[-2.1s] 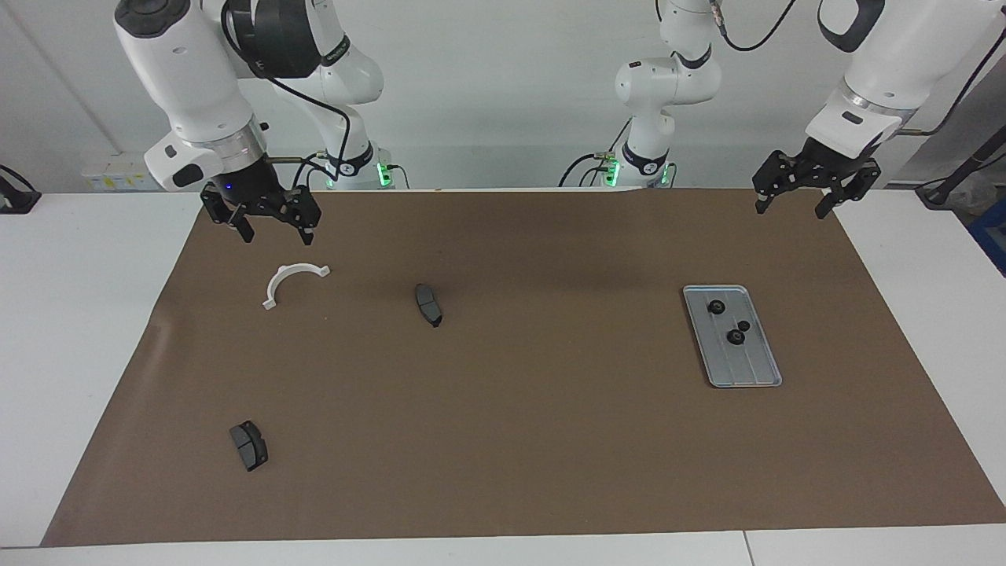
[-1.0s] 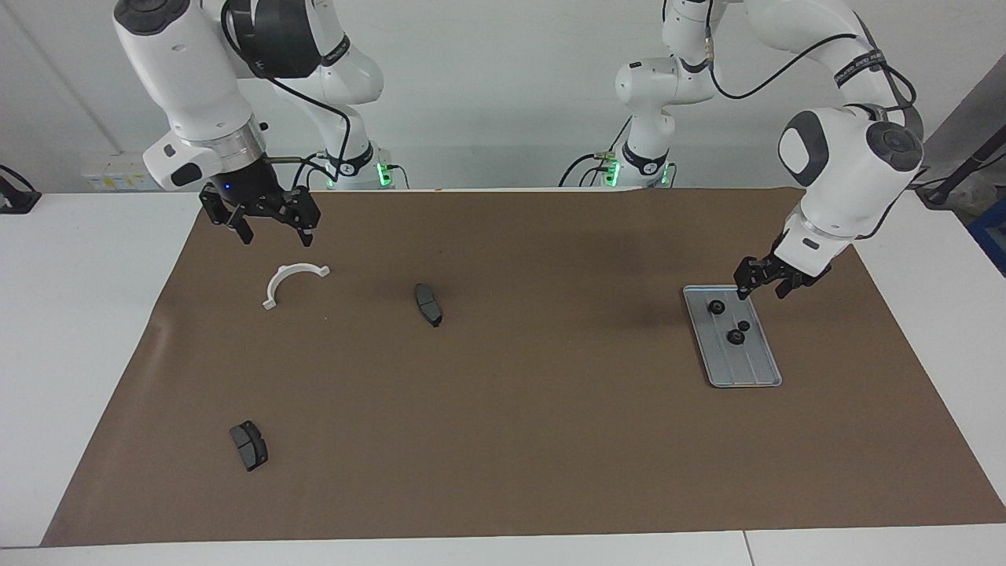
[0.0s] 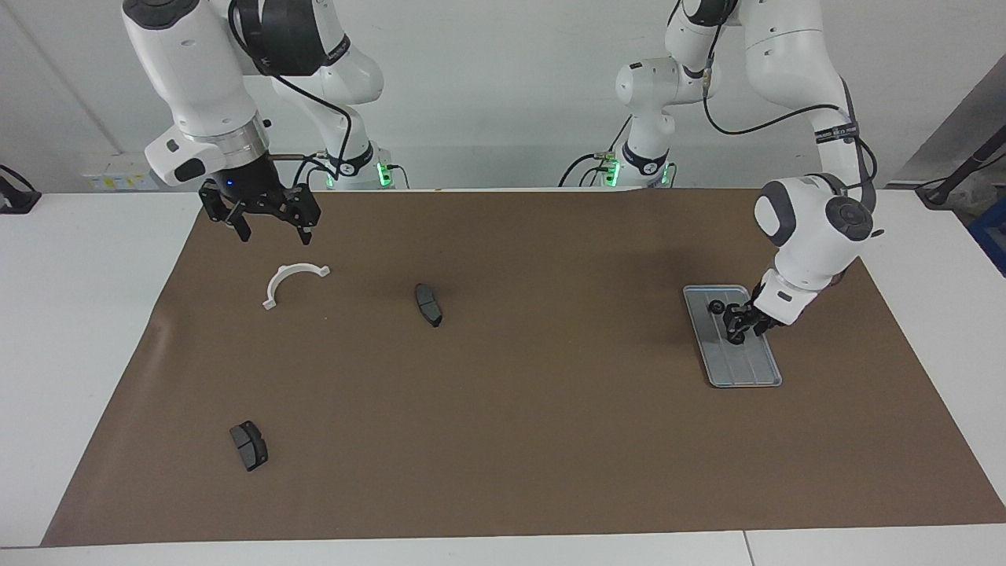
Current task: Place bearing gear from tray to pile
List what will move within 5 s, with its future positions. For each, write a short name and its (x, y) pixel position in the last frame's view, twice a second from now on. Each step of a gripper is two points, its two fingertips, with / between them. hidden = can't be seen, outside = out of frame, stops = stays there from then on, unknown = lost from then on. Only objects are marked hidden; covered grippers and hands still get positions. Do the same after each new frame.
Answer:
black bearing gear: (736, 336) (736, 336) (736, 336) (736, 336) (723, 339) (676, 335) (592, 315) (538, 304) (538, 311) stops
robot's left gripper: (733, 336)/(758, 334) (730, 342)/(755, 339) (728, 342)/(750, 340) (730, 342)/(746, 341) (732, 346)/(747, 344) (669, 342)/(684, 339) (558, 313)/(571, 306) (532, 307)/(546, 301) (516, 311)/(553, 298) (570, 334)/(605, 316) (599, 337)/(636, 319)
robot's right gripper: (248, 237)/(304, 240) (248, 236)/(304, 239) (247, 236)/(303, 239) (246, 236)/(302, 239) (246, 236)/(302, 239) (246, 236)/(302, 239) (246, 236)/(303, 239) (247, 236)/(304, 239) (263, 239)/(320, 242) (274, 241)/(329, 245) (280, 245)/(334, 248)

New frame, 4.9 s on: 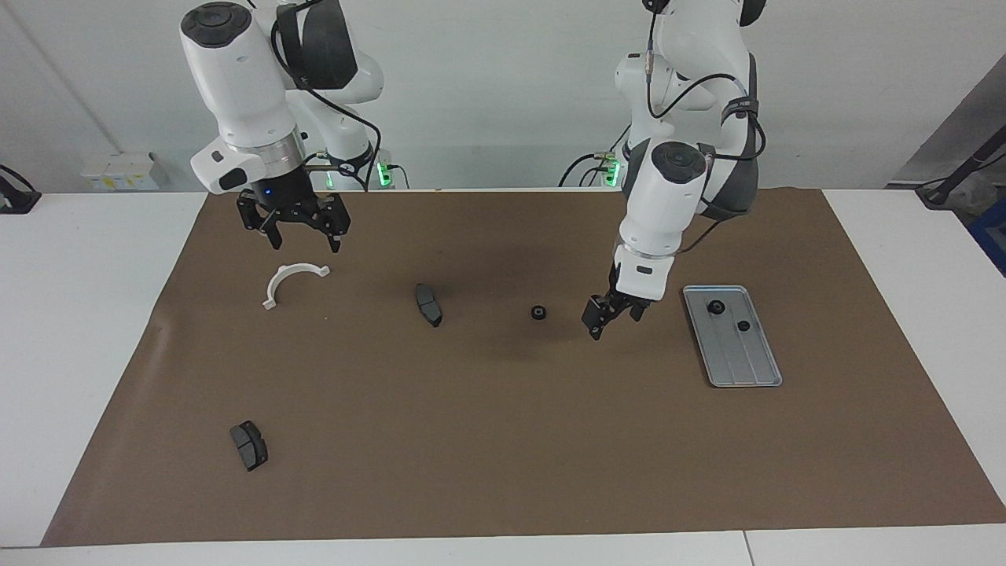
black bearing gear: (538, 313) (538, 313) (538, 313) (538, 313) (538, 313) (538, 313) (538, 313) (538, 313) (537, 313) (531, 319) (441, 318)
small black bearing gear: (744, 325) (744, 325) (744, 325) (744, 325) (744, 325) (744, 325) (743, 325) (740, 326) (733, 329) (710, 335) (631, 324)
robot's left gripper: (597, 337)/(634, 319) (650, 344)/(689, 329) (762, 336)/(807, 332) (739, 327)/(777, 325) (736, 320)/(767, 317) (735, 323)/(760, 318) (731, 327)/(753, 321) (736, 327)/(746, 324) (732, 330)/(741, 328) (711, 337)/(720, 334) (627, 327)/(636, 323)
robot's right gripper: (280, 245)/(334, 249) (290, 246)/(344, 249) (350, 254)/(401, 257) (429, 265)/(476, 269) (486, 276)/(531, 278) (515, 303)/(557, 307) (523, 308)/(563, 311) (524, 312)/(559, 314) (532, 315)/(549, 316) (527, 321)/(542, 323) (435, 323)/(453, 326)

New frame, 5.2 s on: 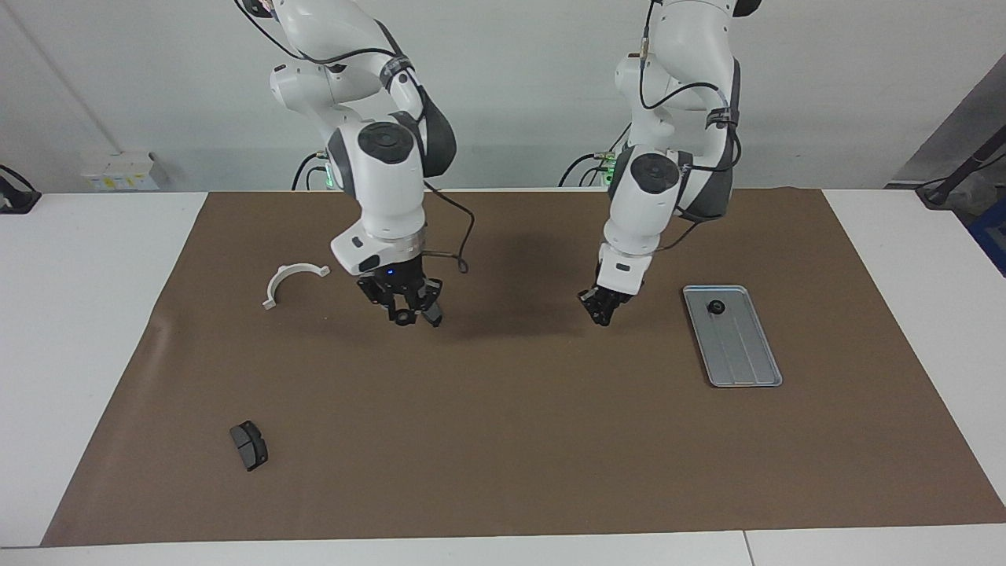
black bearing gear: (404, 318) (311, 335) (304, 335) (296, 339) (310, 348) (319, 347) (322, 344) (315, 338) (308, 337) stops
small black bearing gear: (599, 319) (540, 322) (528, 327) stops
black bearing gear: (715, 307) (715, 307) (715, 307) (715, 307) (715, 307) (715, 307) (715, 307) (715, 307) (714, 307) (708, 310) (676, 312)
robot's left gripper: (592, 321)/(601, 317) (536, 324)/(545, 321) (510, 326)/(534, 319) (558, 343)/(592, 330) (661, 335)/(696, 329) (723, 316)/(757, 317) (711, 302)/(743, 304) (705, 308)/(735, 308) (707, 309)/(726, 309) (710, 312)/(725, 312) (655, 316)/(670, 314)
robot's right gripper: (389, 318)/(407, 321) (301, 334)/(320, 336) (295, 335)/(313, 336) (282, 341)/(300, 340) (306, 351)/(323, 350) (309, 351)/(326, 351) (314, 345)/(330, 345) (312, 342)/(328, 342) (293, 338)/(318, 337) (323, 331)/(369, 330) (426, 316)/(473, 314)

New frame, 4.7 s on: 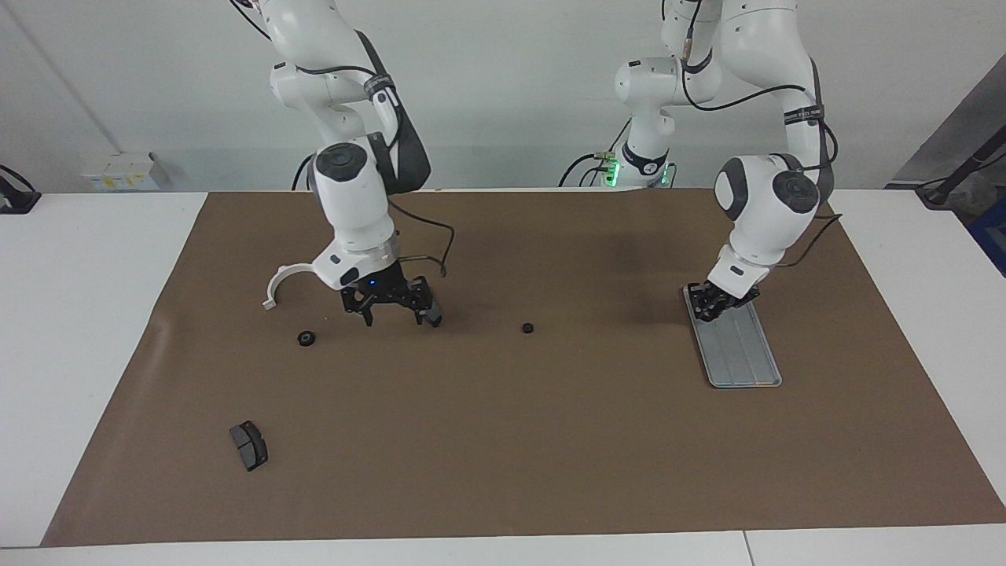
small black bearing gear: (528, 327) (528, 327) (528, 327) (528, 327) (527, 328) (497, 339) (408, 371) (353, 394) (344, 403) stops
black bearing gear: (704, 313) (657, 312) (631, 314) (622, 317) (616, 319) (602, 323) (554, 327) (531, 334) stops
robot's left gripper: (699, 317)/(714, 316) (635, 315)/(650, 312) (627, 319)/(641, 315) (622, 323)/(636, 319) (611, 322)/(626, 318) (604, 330)/(618, 326) (546, 335)/(560, 330) (518, 338)/(539, 332) (539, 341)/(577, 326) (688, 298)/(733, 290) (747, 254)/(799, 251)
robot's right gripper: (372, 323)/(418, 322) (448, 319)/(493, 317) (493, 328)/(534, 328) (511, 329)/(542, 329) (522, 329)/(532, 329) (499, 340)/(510, 340) (396, 374)/(408, 375) (339, 397)/(351, 397) (333, 398)/(362, 399) (364, 369)/(411, 369) (450, 338)/(495, 338)

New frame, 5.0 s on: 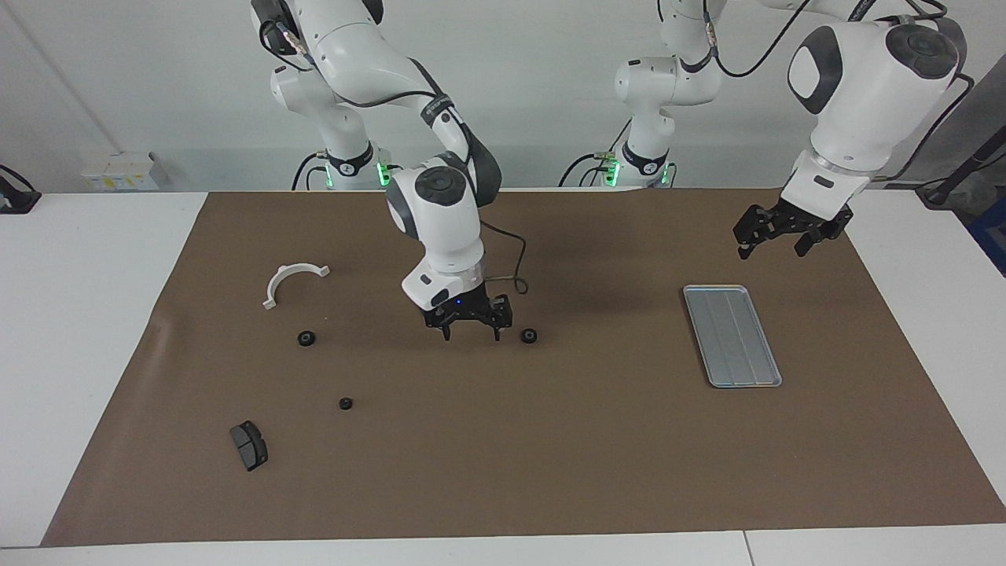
black bearing gear: (530, 336) (530, 336) (530, 336) (530, 336) (530, 336) (525, 337) (474, 333) (405, 319) (361, 313) stops
robot's right gripper: (448, 338)/(494, 339) (493, 330)/(536, 331) (503, 333)/(544, 334) (512, 337)/(545, 337) (517, 339)/(539, 339) (520, 339)/(536, 339) (466, 341)/(483, 342) (393, 318)/(410, 319) (349, 314)/(365, 314) (330, 311)/(371, 312) (307, 306)/(355, 310)

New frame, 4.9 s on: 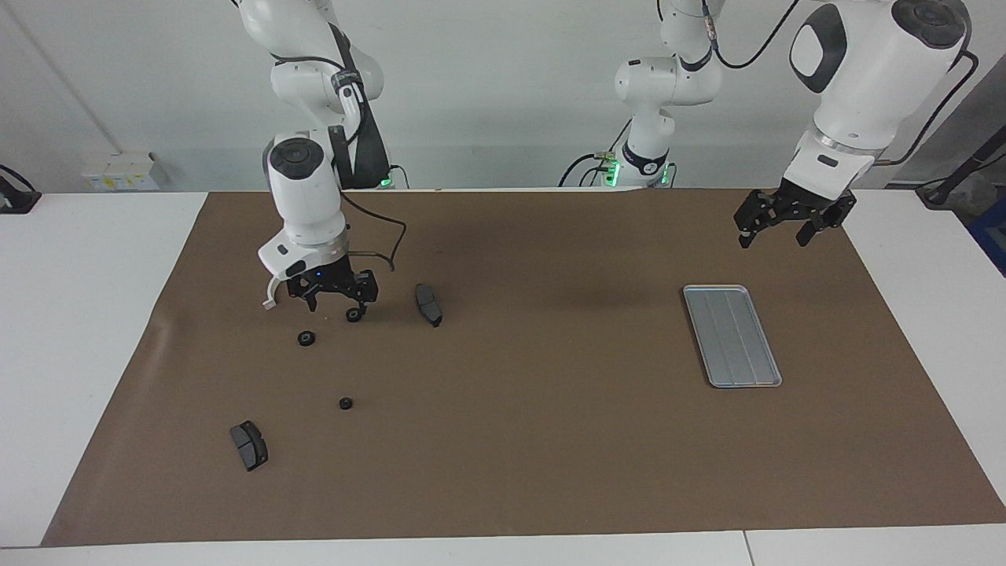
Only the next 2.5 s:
robot's right gripper: (314, 308)/(360, 311) (270, 281)/(323, 287) (242, 244)/(297, 251) (245, 240)/(300, 246) (247, 236)/(301, 242) (246, 229)/(300, 235)

